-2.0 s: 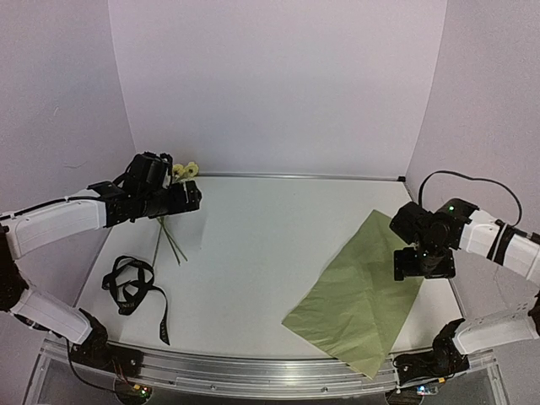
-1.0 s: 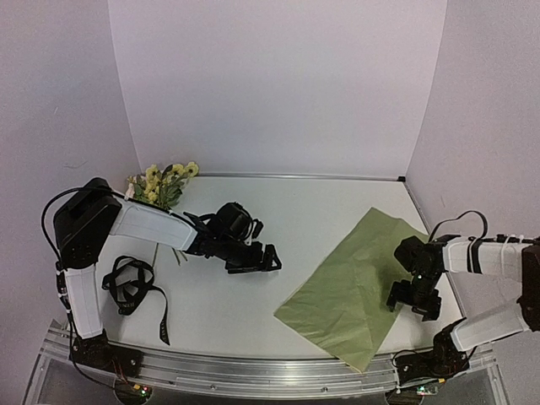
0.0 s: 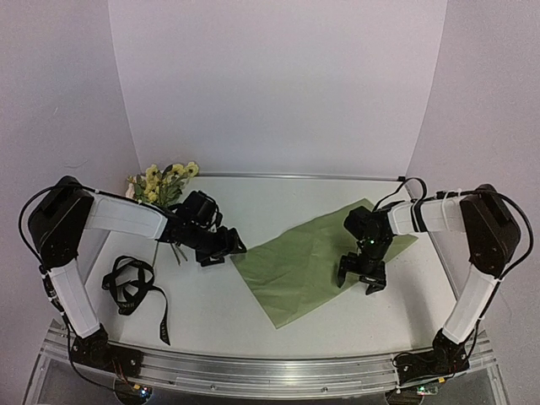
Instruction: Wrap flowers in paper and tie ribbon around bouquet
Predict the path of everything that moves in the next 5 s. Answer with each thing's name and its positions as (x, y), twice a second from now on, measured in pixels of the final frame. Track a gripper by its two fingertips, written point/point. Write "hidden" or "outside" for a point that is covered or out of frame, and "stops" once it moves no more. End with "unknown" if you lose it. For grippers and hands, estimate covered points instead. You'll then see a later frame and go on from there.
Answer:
green and tan wrapping paper: (316, 261) (317, 256) (317, 255) (318, 256) (319, 258) (318, 259) (299, 259) (264, 259) (262, 263) stops
left gripper: (221, 262)/(246, 251) (258, 227)/(283, 225) (291, 224)/(316, 225) (294, 229)/(310, 229) (296, 232)/(302, 232) (293, 231)/(297, 230) (290, 230)/(294, 228) (288, 230)/(292, 227) (234, 226)/(258, 218) (205, 238)/(229, 228) (219, 238)/(239, 229)
right gripper: (339, 286)/(367, 294) (347, 278)/(374, 291) (347, 275)/(372, 289) (346, 274)/(370, 287) (342, 273)/(367, 285) (334, 273)/(361, 283) (316, 272)/(343, 280) (289, 268)/(316, 276) (295, 261)/(321, 271) (300, 271)/(327, 280) (299, 268)/(321, 277)

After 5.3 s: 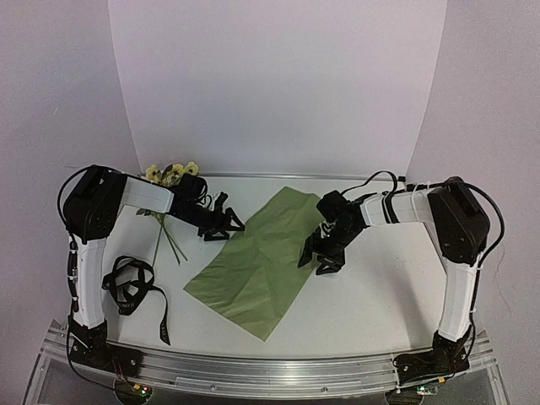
green and tan wrapping paper: (262, 263) (260, 262) (255, 258) (255, 251) (259, 241) (262, 246) (265, 254) (267, 264) stops
left gripper: (228, 238)/(245, 230) (233, 238)/(244, 233) (237, 228)/(241, 226) (244, 217)/(248, 215) (262, 207)/(266, 206) (275, 218)/(278, 217) (281, 229)/(284, 227) (285, 242)/(289, 241) (286, 245)/(289, 244) stops
right gripper: (299, 267)/(317, 274) (295, 263)/(311, 269) (292, 259)/(307, 266) (288, 255)/(304, 267) (286, 249)/(303, 272) (301, 236)/(323, 255) (303, 191)/(326, 212) (290, 157)/(309, 182) (289, 171)/(307, 191) (290, 189)/(308, 203) (290, 200)/(304, 207)

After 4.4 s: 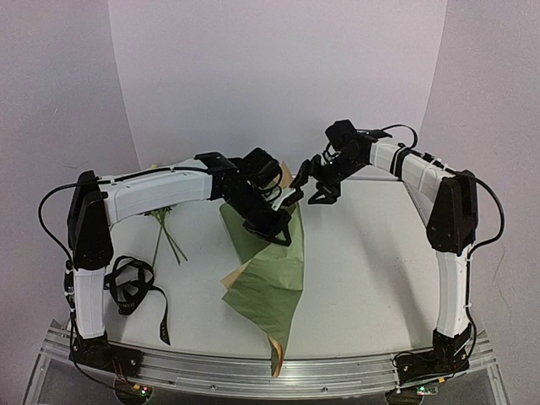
green and tan wrapping paper: (267, 265) (267, 266) (258, 265) (251, 266) (251, 267) (250, 267) (248, 271) (248, 270) (252, 262) (269, 255) (284, 252)
left gripper: (286, 246)/(289, 245) (287, 246)/(290, 245) (281, 245)/(284, 244) (276, 241)/(279, 239) (277, 237)/(281, 235) (276, 234)/(281, 231) (261, 218)/(278, 214) (245, 214)/(260, 210) (227, 220)/(232, 218) (235, 215)/(238, 213) (243, 213)/(247, 212)
right gripper: (290, 187)/(309, 202) (290, 198)/(305, 207) (293, 193)/(300, 198) (290, 190)/(298, 194) (289, 197)/(299, 201) (294, 199)/(297, 201) (292, 191)/(295, 193) (308, 201)/(311, 203) (340, 227)/(343, 229) (358, 265)/(363, 267) (367, 286)/(382, 291)

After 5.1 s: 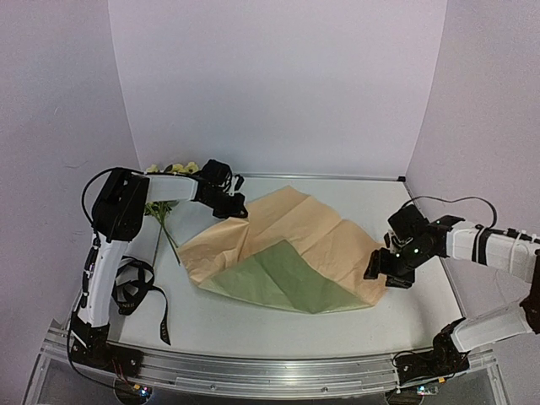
green and tan wrapping paper: (285, 255) (301, 272) (302, 273) (302, 271) (301, 259) (300, 248) (299, 243) (297, 248) (290, 251) (290, 255) (293, 260)
left gripper: (242, 217)/(247, 216) (230, 208)/(250, 206) (247, 237)/(272, 234) (274, 280)/(294, 278) (276, 268)/(289, 267) (279, 257)/(283, 255) (279, 253)/(283, 250) (281, 291)/(286, 288) (272, 327)/(289, 322) (256, 324)/(277, 316) (242, 292)/(261, 284)
right gripper: (364, 278)/(387, 285) (334, 252)/(356, 262) (330, 253)/(352, 265) (341, 262)/(365, 273) (340, 254)/(364, 265) (339, 246)/(364, 257) (345, 232)/(370, 244) (350, 229)/(375, 243) (351, 245)/(377, 258) (347, 273)/(369, 281) (338, 288)/(352, 292)

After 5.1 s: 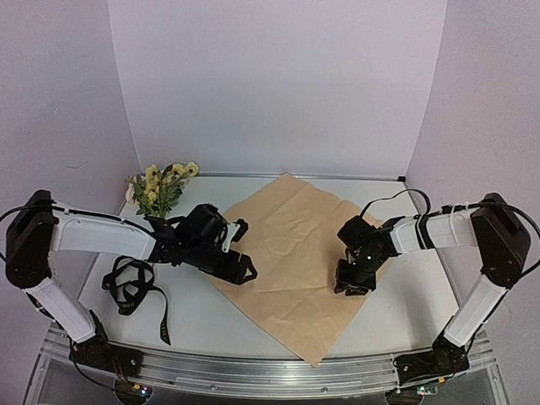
green and tan wrapping paper: (294, 261) (291, 260) (289, 260) (286, 262) stops
left gripper: (239, 283)/(256, 276) (227, 277)/(246, 271) (218, 272)/(238, 266) (211, 273)/(233, 267) (206, 277)/(227, 271) (209, 280)/(231, 273) (210, 281)/(232, 274) (201, 259)/(227, 249) (155, 229)/(182, 217) (148, 223)/(168, 213) (152, 222)/(164, 218)
right gripper: (336, 292)/(347, 294) (330, 293)/(341, 296) (327, 295)/(338, 297) (328, 297)/(341, 298) (330, 296)/(344, 298) (334, 289)/(348, 292) (338, 286)/(352, 289) (338, 278)/(353, 280) (336, 269)/(357, 272) (340, 269)/(360, 271) (345, 271)/(363, 273)

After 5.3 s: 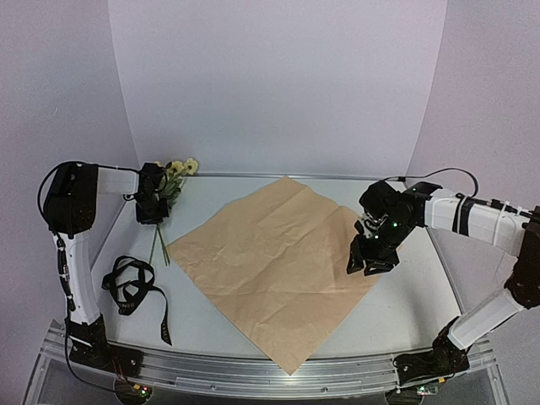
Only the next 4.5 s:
yellow flower bouquet: (163, 200) (219, 181) (281, 179) (291, 198) (295, 211) stops
left gripper: (154, 222)/(161, 220) (209, 207)/(215, 204) (270, 210)/(276, 208) (281, 227)/(287, 225) (276, 229)/(293, 225) (246, 232)/(274, 226) (195, 261)/(226, 251) (184, 285)/(213, 269) (187, 283)/(204, 273) (191, 279)/(197, 274)
right gripper: (348, 273)/(365, 274) (353, 274)/(371, 276) (360, 277)/(378, 278) (361, 278)/(380, 279) (360, 280)/(379, 281) (350, 276)/(371, 279) (340, 282)/(362, 284) (342, 305)/(364, 300) (342, 309)/(357, 306) (341, 310)/(351, 309)

